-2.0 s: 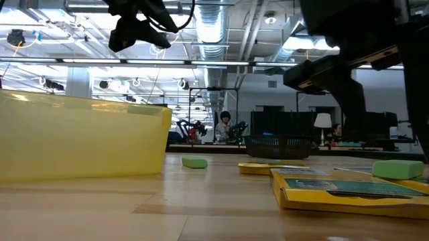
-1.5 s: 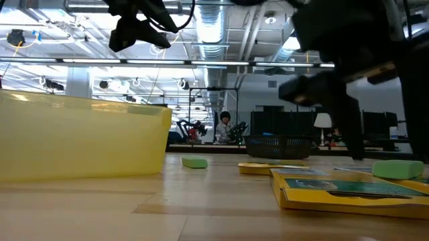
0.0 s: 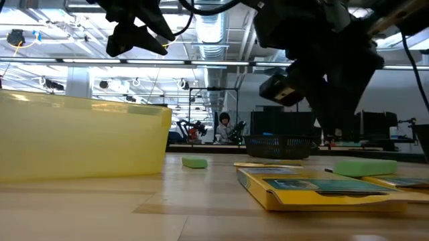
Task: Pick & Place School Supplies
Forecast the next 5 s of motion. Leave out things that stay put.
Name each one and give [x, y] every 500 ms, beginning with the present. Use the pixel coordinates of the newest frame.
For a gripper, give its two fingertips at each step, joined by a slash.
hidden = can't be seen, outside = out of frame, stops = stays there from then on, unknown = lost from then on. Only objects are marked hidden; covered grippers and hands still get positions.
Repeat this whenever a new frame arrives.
green eraser: [365, 167] [354, 163] [331, 156] [311, 142] [354, 82] hidden hidden hidden hidden hidden hidden
yellow crayon box: [389, 184] [389, 186] [391, 169] [391, 177] [390, 183] stops
robot's left gripper: [167, 53]/[174, 41] [168, 53]/[174, 41] [168, 53]/[174, 42] [168, 53]/[174, 42] [167, 54]/[173, 42] [168, 54]/[174, 42] [168, 54]/[174, 42] [169, 54]/[174, 42] [153, 76]/[160, 69] [134, 98]/[141, 93] [127, 116]/[133, 111]
robot's right gripper: [346, 129]/[337, 132] [399, 141]/[352, 151] [363, 173]/[333, 177] [335, 173]/[331, 173] [341, 79]/[339, 81] outside outside outside [266, 45]/[267, 64] [204, 67]/[206, 84] [175, 104]/[183, 125]

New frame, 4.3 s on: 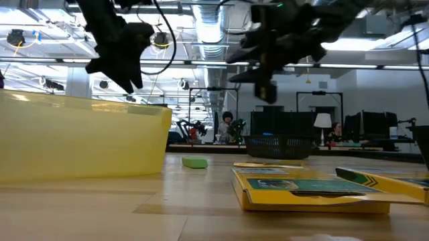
robot's left gripper: [133, 94]/[141, 89] [131, 111]/[137, 106] [121, 120]/[127, 114] [125, 113]/[131, 106] [127, 112]/[132, 106] stops
robot's right gripper: [227, 63]/[229, 79] [184, 97]/[190, 117] [186, 120]/[195, 138] [188, 124]/[198, 141] [186, 129]/[197, 146] [186, 131]/[197, 147] [181, 137]/[192, 153] [174, 139]/[185, 155] [184, 132]/[195, 148] [190, 139]/[201, 155] [190, 138]/[201, 153]

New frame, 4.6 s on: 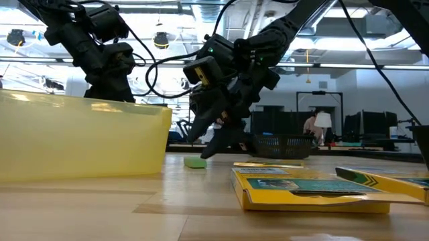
green eraser: [195, 162] [195, 162] [195, 162] [195, 162] [204, 162] [207, 162] [204, 162] [202, 161] [202, 161] [201, 162] [199, 163]
robot's right gripper: [192, 141]/[203, 156] [187, 135]/[197, 150] [185, 135]/[196, 151] [190, 140]/[201, 155] [201, 154]/[213, 168] [204, 159]/[212, 168] [207, 160]/[207, 160] [188, 124]/[188, 124] [204, 130]/[211, 135] [190, 163]/[205, 173] [201, 177]/[211, 182]

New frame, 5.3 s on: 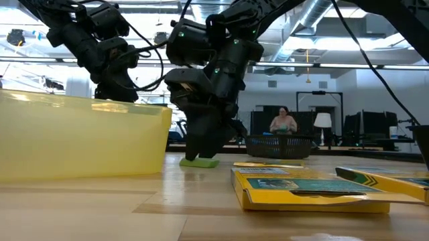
green eraser: [199, 163] [200, 162] [206, 162] [212, 162] [217, 163] [222, 163] stops
robot's left gripper: [136, 107]/[138, 100] [136, 106]/[137, 100] [119, 129]/[119, 124] [123, 134]/[123, 128] [127, 130]/[128, 125] [146, 102]/[146, 95] [161, 49]/[160, 41] [169, 59]/[166, 49] [203, 92]/[201, 83] [217, 122]/[217, 122] [213, 153]/[213, 153]
robot's right gripper: [203, 183]/[212, 184] [194, 181]/[203, 182] [192, 186]/[204, 186] [210, 190]/[220, 190] [214, 187]/[214, 187] [231, 163]/[231, 163] [225, 126]/[225, 126] [235, 62]/[235, 62] [265, 47]/[265, 47] [267, 48]/[267, 48] [267, 49]/[267, 49]

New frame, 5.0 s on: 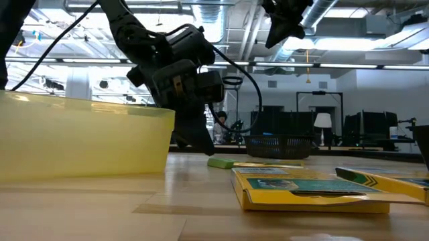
green eraser: [223, 163] [223, 163] [223, 163] [214, 160] stops
translucent yellow plastic bin: [82, 137] [82, 137] [82, 137] [80, 137] [73, 137] [67, 137] stops
robot's left gripper: [213, 153]/[213, 153] [217, 151]/[217, 151] [219, 159]/[219, 159] [204, 167]/[204, 166] [189, 170]/[189, 170] [196, 85]/[195, 84] [205, 92]/[204, 86] [177, 51]/[178, 47] [154, 22]/[153, 18] [151, 16]/[148, 11] [153, 20]/[151, 15]
robot's right gripper: [267, 49]/[267, 49] [267, 49]/[267, 49] [267, 48]/[267, 48] [270, 50]/[270, 50] [270, 51]/[270, 51] [270, 52]/[270, 52] [274, 40]/[274, 40] [236, 15]/[236, 15] [164, 49]/[171, 59] [183, 62]/[206, 85] [189, 70]/[211, 90]

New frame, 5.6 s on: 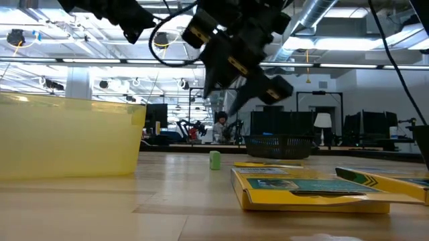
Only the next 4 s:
green eraser: [214, 160] [214, 160] [214, 160] [215, 160] [217, 161] [223, 163] [212, 164] stops
robot's left gripper: [156, 25]/[154, 20] [156, 25]/[153, 21] [156, 25]/[153, 21] [156, 25]/[153, 21] [156, 25]/[153, 21] [156, 25]/[153, 21] [156, 25]/[153, 21] [157, 38]/[155, 35] [167, 62]/[167, 62]
robot's right gripper: [207, 96]/[229, 112] [196, 126]/[221, 142] [199, 133]/[223, 147] [201, 141]/[223, 153] [203, 143]/[222, 153] [210, 153]/[230, 163] [214, 155]/[214, 155] [182, 138]/[182, 138] [206, 148]/[206, 148]

